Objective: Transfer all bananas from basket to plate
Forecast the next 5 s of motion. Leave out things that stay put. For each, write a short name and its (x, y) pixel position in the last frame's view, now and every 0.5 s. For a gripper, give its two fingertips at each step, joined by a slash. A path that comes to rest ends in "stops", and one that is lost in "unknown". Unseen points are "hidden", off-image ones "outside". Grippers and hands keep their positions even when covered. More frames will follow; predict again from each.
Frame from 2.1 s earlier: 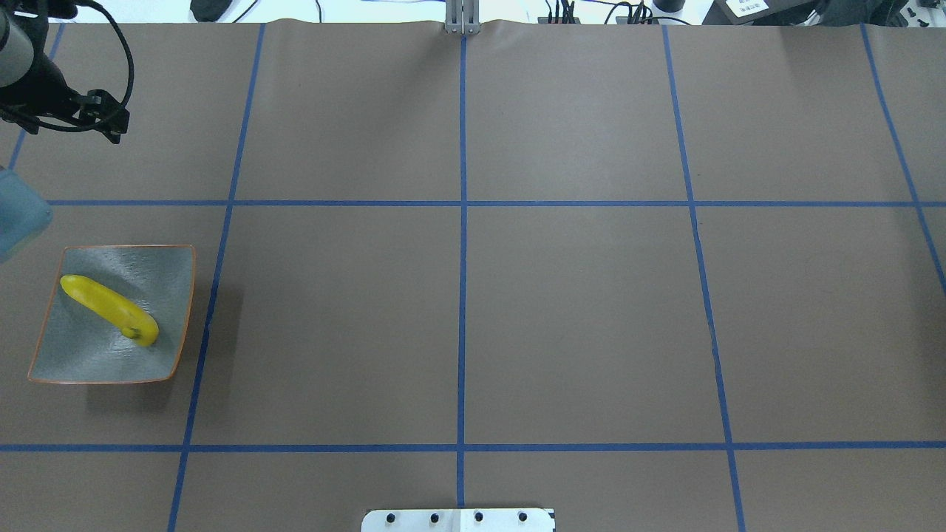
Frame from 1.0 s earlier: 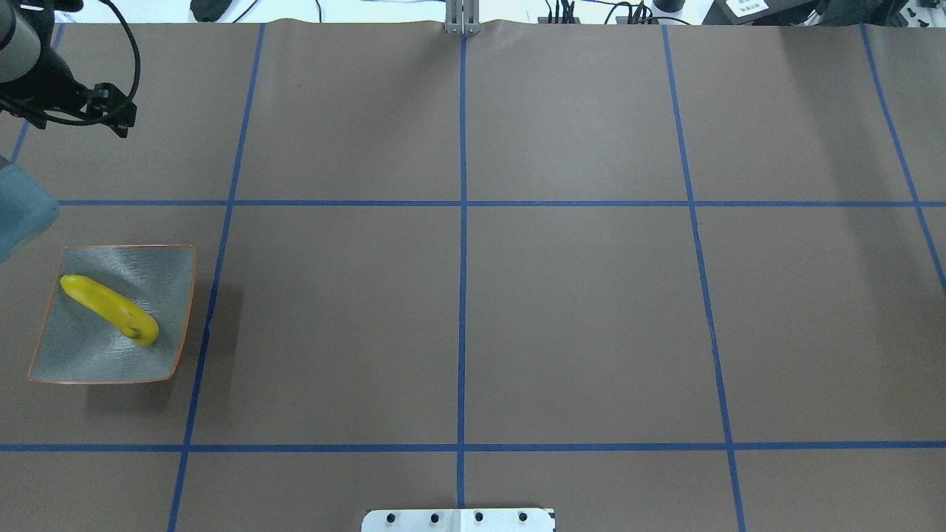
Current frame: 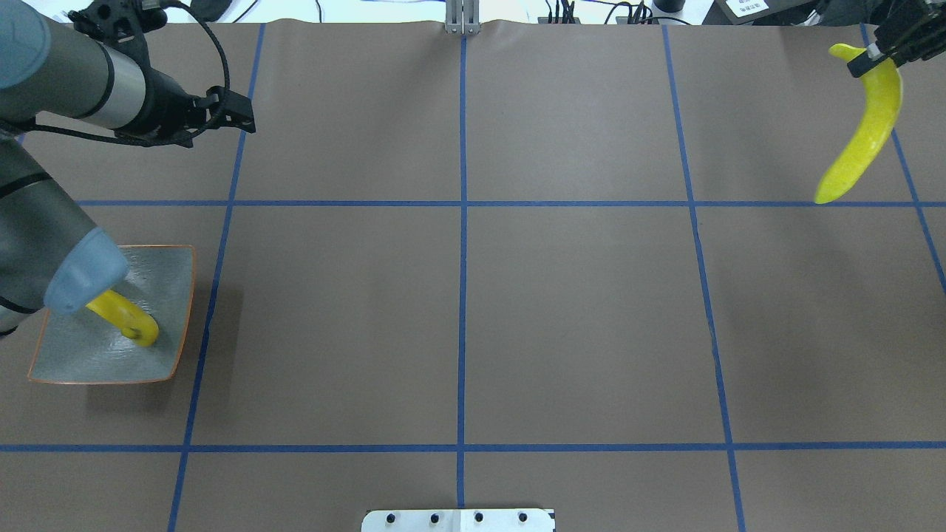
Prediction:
long greenish-yellow banana: (871, 129) (784, 141) (744, 154) (712, 167) (691, 189) (677, 205) (676, 209) (675, 212) (672, 214) (666, 215) (660, 216)
robot's left gripper: (198, 141)/(255, 128) (303, 183)/(348, 149) (382, 210)/(423, 162) (453, 236)/(498, 186) (492, 267)/(540, 219) (535, 299)/(586, 254) (556, 295)/(605, 253) (571, 270)/(618, 238) (601, 260)/(648, 228) (617, 256)/(666, 224) (633, 254)/(684, 220)
robot's right gripper: (852, 71)/(868, 74) (768, 84)/(784, 94) (725, 97)/(740, 108) (687, 105)/(702, 113) (659, 130)/(672, 135) (644, 149)/(656, 153) (642, 155)/(653, 158) (643, 154)/(654, 157) (642, 153)/(653, 157) (639, 153)/(650, 157) (628, 152)/(639, 157)

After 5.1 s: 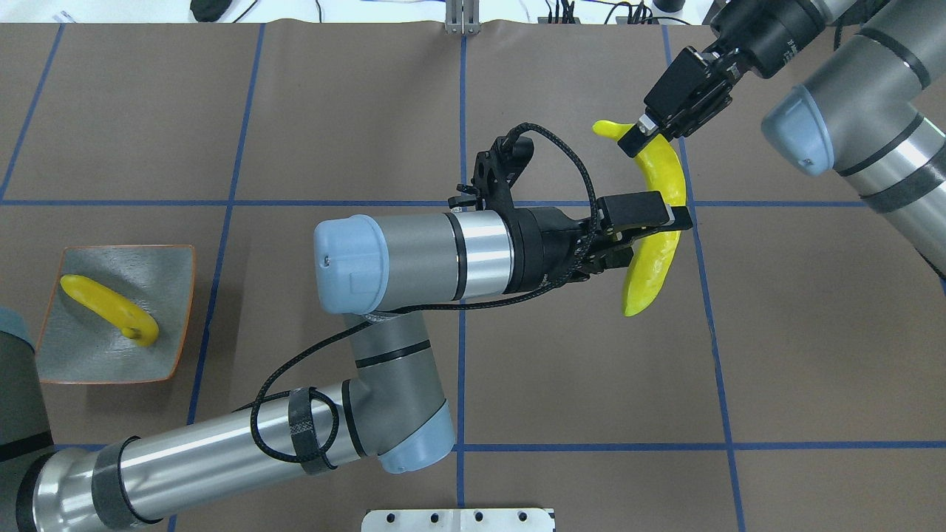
long greenish-yellow banana: (659, 216) (653, 216) (653, 216) (654, 212) (642, 208) (625, 202) (535, 161) (427, 93) (300, 106) (190, 138) (166, 188)
robot's left gripper: (634, 253)/(686, 220) (640, 263)/(692, 230) (650, 275)/(697, 247) (668, 270)/(696, 254) (673, 270)/(695, 256) (659, 266)/(680, 251) (562, 214)/(579, 200) (450, 144)/(469, 130) (299, 140)/(320, 131) (199, 195)/(222, 188) (177, 242)/(201, 234)
robot's right gripper: (625, 152)/(636, 157) (618, 152)/(629, 157) (618, 152)/(630, 157) (618, 151)/(630, 156) (620, 141)/(643, 153) (638, 111)/(668, 128) (680, 26)/(726, 48) (756, 27)/(813, 35) (815, 72)/(878, 59) (816, 89)/(877, 78) (817, 93)/(878, 82)

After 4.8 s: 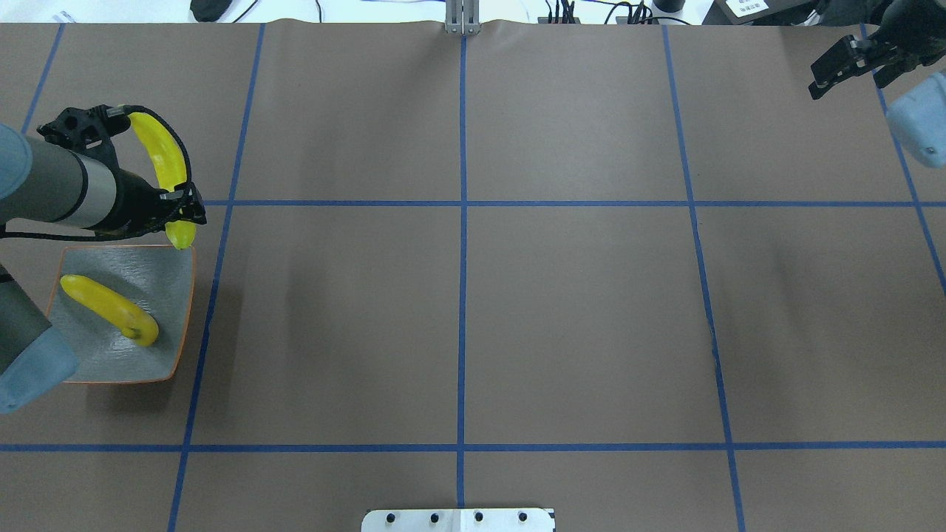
long greenish-yellow banana: (167, 171) (167, 213) (172, 246) (156, 274) (145, 296) (138, 306) (136, 312) (140, 315) stops
robot's left gripper: (180, 226)/(203, 218) (175, 261)/(199, 253) (178, 294)/(202, 287) (160, 327)/(185, 320) (147, 344)/(173, 337) (130, 355)/(156, 349) (124, 354)/(158, 347) (95, 318)/(158, 307) (104, 208)/(174, 199) (119, 179)/(189, 172) (125, 175)/(196, 168)
robot's right gripper: (817, 92)/(877, 81) (817, 93)/(877, 82) (816, 94)/(877, 83) (816, 94)/(877, 83) (816, 93)/(877, 83) (815, 92)/(876, 81) (815, 92)/(875, 81) (830, 105)/(890, 94) (939, 139)/outside outside outside

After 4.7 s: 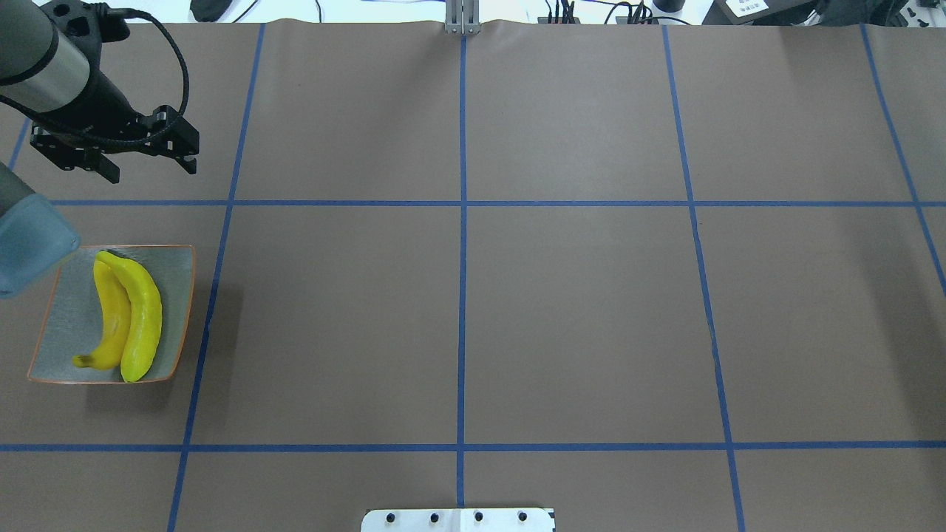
robot's left gripper: (121, 177)/(192, 169) (128, 174)/(198, 167) (135, 172)/(203, 165) (138, 171)/(206, 164) (141, 171)/(209, 164) (142, 171)/(209, 165) (142, 172)/(210, 165) (143, 172)/(210, 166) (145, 172)/(212, 165) (146, 172)/(213, 165) (161, 163)/(226, 156)

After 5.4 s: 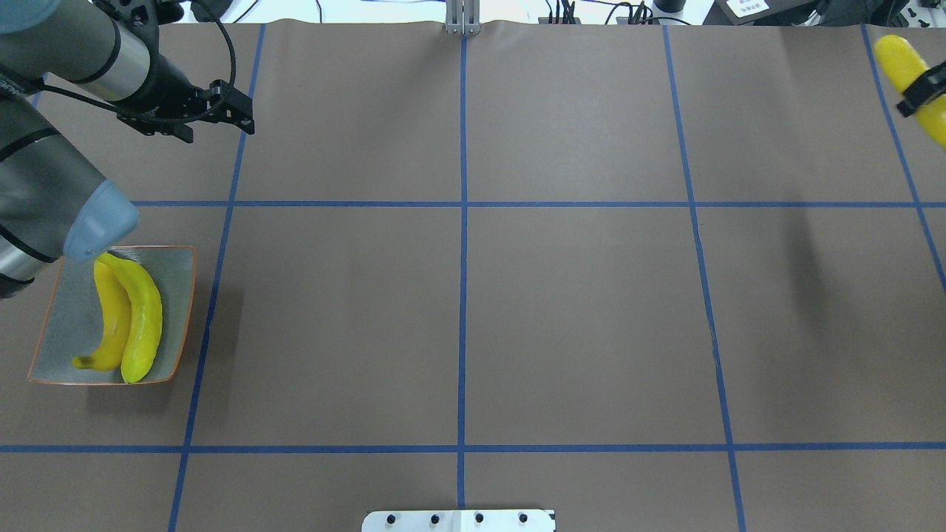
thick yellow banana: (919, 92) (783, 118) (646, 144) (539, 182) (484, 238) (468, 253) (467, 255) (466, 257) stops
robot's left gripper: (193, 137)/(250, 130) (198, 98)/(249, 89) (237, 83)/(281, 56) (324, 106)/(362, 65) (364, 124)/(403, 79) (400, 170)/(442, 129) (424, 210)/(469, 173) (441, 227)/(486, 194) (450, 227)/(491, 197) (454, 226)/(487, 202) (458, 227)/(489, 205)
robot's right gripper: (915, 110)/(944, 94) (726, 113)/(756, 104) (607, 146)/(636, 142) (523, 194)/(554, 189) (464, 256)/(497, 247) (450, 268)/(483, 257) (447, 268)/(481, 257) (447, 271)/(480, 260) (447, 276)/(480, 265) stops

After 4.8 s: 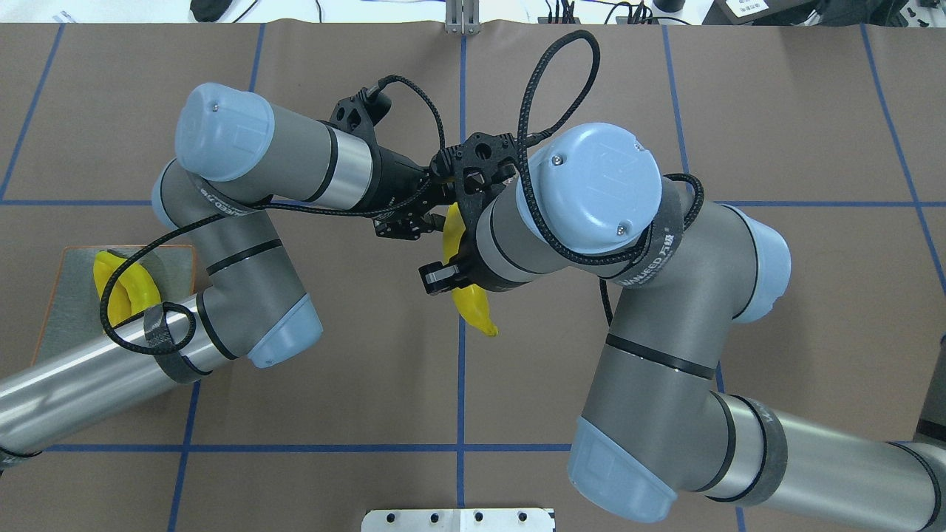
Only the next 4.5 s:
thick yellow banana: (466, 265) (464, 265) (463, 268) (444, 267) (375, 246) (299, 243) (207, 275) (128, 257) (92, 218) (70, 182)
robot's left gripper: (456, 226)/(489, 203) (462, 228)/(489, 210) (464, 232)/(486, 217) (458, 231)/(480, 216) (397, 200)/(417, 184) (295, 209)/(314, 191) (211, 246)/(228, 229) (125, 226)/(141, 207) (102, 189)/(118, 169) (63, 137)/(89, 125)
robot's right gripper: (447, 281)/(480, 270) (446, 282)/(479, 271) (443, 284)/(485, 269) (455, 287)/(521, 264) (530, 244)/(599, 226) (585, 210)/(654, 198) (597, 207)/(665, 196) (599, 207)/(668, 196) stops

